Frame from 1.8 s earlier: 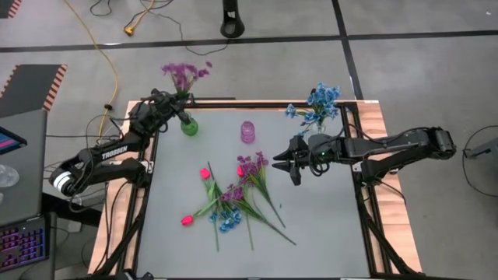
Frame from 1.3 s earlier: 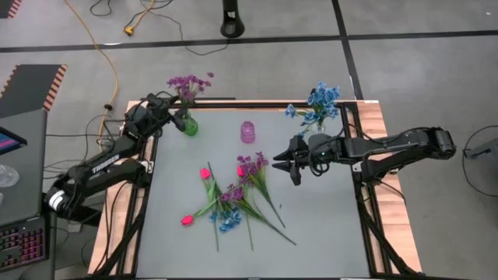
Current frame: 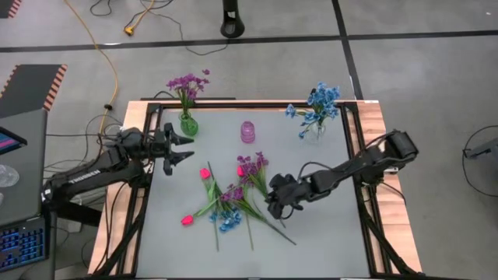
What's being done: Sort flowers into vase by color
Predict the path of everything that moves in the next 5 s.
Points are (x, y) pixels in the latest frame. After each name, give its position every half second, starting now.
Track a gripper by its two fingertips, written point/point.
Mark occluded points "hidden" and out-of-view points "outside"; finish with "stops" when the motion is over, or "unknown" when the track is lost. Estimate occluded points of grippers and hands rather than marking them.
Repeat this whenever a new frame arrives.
purple flower bunch: (260, 181) (261, 181) (254, 184) (255, 183) (256, 178) (259, 155) (247, 135) (232, 135) stops
robot's left gripper: (194, 142)/(194, 152) (195, 144)/(195, 154) (195, 145)/(195, 156) (195, 145)/(195, 156) (195, 145)/(195, 156) (195, 145)/(195, 156) (195, 143)/(194, 153) (203, 138)/(202, 150) (224, 138)/(223, 150) (241, 136)/(241, 149) (242, 141)/(242, 143)
robot's right gripper: (265, 201)/(269, 196) (262, 203)/(266, 197) (265, 199)/(266, 199) (266, 198)/(266, 198) (270, 190)/(270, 190) (272, 170)/(272, 170) (259, 150)/(259, 150) (246, 149)/(246, 149) (242, 147)/(242, 146) stops

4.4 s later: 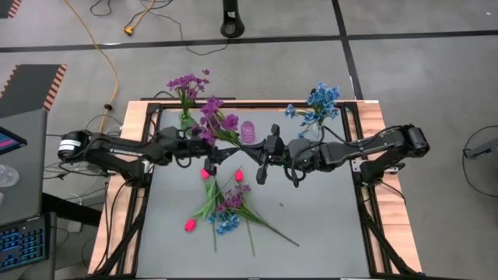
purple flower bunch: (230, 134) (230, 135) (228, 135) (191, 124) (169, 113) (158, 104) (166, 100) (171, 99) (170, 101) stops
robot's left gripper: (239, 136)/(239, 148) (242, 140)/(242, 145) (240, 143)/(240, 143) (209, 126)/(209, 126) (178, 108)/(179, 109) (171, 102)/(172, 102) (177, 101)/(178, 102) (180, 102)/(182, 103) (170, 101)/(178, 105) (166, 112)/(175, 116) (178, 132)/(184, 138)
robot's right gripper: (242, 147)/(242, 147) (242, 148)/(242, 146) (240, 152)/(242, 148) (240, 155)/(243, 145) (240, 155)/(243, 146) (240, 156)/(243, 146) (240, 156)/(243, 146) (240, 156)/(243, 146) (240, 156)/(243, 146) (240, 156)/(243, 146) (242, 173)/(245, 162)

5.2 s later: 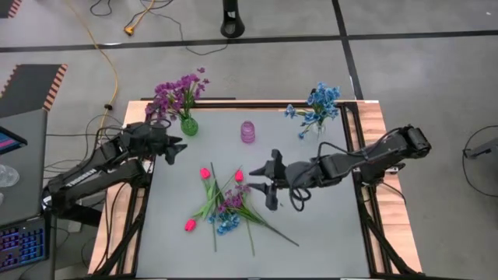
purple flower bunch: (251, 213) (251, 213) (251, 213) (251, 213) (250, 213) (249, 212) (245, 192) (242, 172) (234, 167) (224, 166) (214, 165)
robot's left gripper: (183, 140)/(187, 146) (186, 148)/(190, 155) (192, 154)/(195, 161) (206, 164)/(208, 173) (214, 175)/(216, 184) (219, 184)/(219, 193) (218, 181)/(217, 192) (212, 177)/(211, 188) (210, 170)/(209, 182) (214, 164)/(215, 177) (217, 168)/(217, 181)
robot's right gripper: (248, 184)/(250, 174) (262, 201)/(265, 192) (263, 224)/(267, 215) (264, 230)/(267, 222) (266, 229)/(269, 220) (268, 221)/(268, 220) (265, 215)/(265, 214) (261, 187)/(261, 187) (242, 169)/(243, 168) (226, 175)/(226, 174) (223, 173)/(223, 172)

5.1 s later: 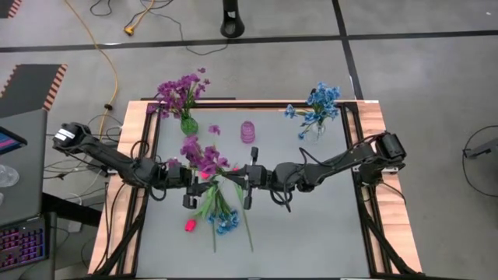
purple flower bunch: (212, 165) (211, 163) (209, 161) (201, 151) (181, 129) (172, 112) (175, 103) (176, 100) (176, 98) (175, 98) (178, 102)
robot's left gripper: (219, 168)/(219, 181) (225, 166)/(226, 177) (226, 171)/(226, 172) (221, 162)/(221, 162) (198, 130)/(198, 131) (191, 113)/(191, 114) (187, 106)/(187, 107) (191, 103)/(191, 103) (185, 100)/(185, 100) (185, 102)/(186, 103) (182, 105)/(188, 108)
robot's right gripper: (223, 173)/(223, 172) (223, 175)/(223, 174) (222, 174)/(223, 172) (227, 173)/(229, 161) (231, 178)/(234, 165) stops

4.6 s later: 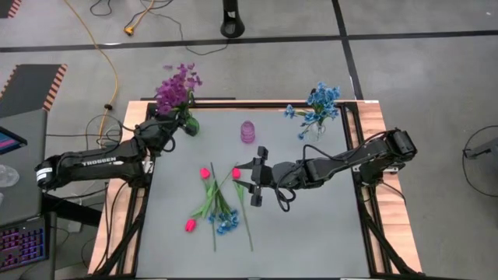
purple flower bunch: (175, 99) (178, 103) (182, 105) stops
robot's left gripper: (185, 102)/(187, 104) (182, 106)/(189, 110) (178, 114)/(185, 118) (181, 126)/(187, 131) (194, 149)/(196, 156) (198, 163)/(199, 170) (199, 178)/(199, 186) (201, 196)/(202, 203) (204, 204)/(205, 210) (206, 208)/(207, 215) (205, 210)/(205, 212)
robot's right gripper: (234, 180)/(236, 167) (234, 180)/(236, 167) (234, 180)/(236, 167) (236, 179)/(239, 167) (239, 186)/(243, 176) (248, 193)/(253, 185) stops

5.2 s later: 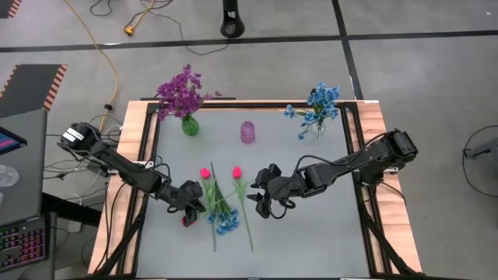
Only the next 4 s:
pink tulip: (209, 207) (222, 197) (237, 183) (245, 173) (246, 172) (247, 174) (248, 176) stops
robot's left gripper: (206, 211)/(206, 211) (217, 203)/(217, 203) (230, 186)/(230, 186) (237, 181)/(237, 181) (237, 183)/(237, 183) (237, 184)/(237, 184) (237, 183)/(238, 184) (237, 180)/(236, 188) (226, 169)/(225, 180)
robot's right gripper: (248, 197)/(251, 187) (242, 204)/(243, 192) (239, 201)/(237, 188) (240, 189)/(239, 178) (241, 180)/(239, 171) (243, 179)/(241, 171) (243, 176)/(243, 174) (243, 176)/(243, 174) (249, 181)/(249, 179)

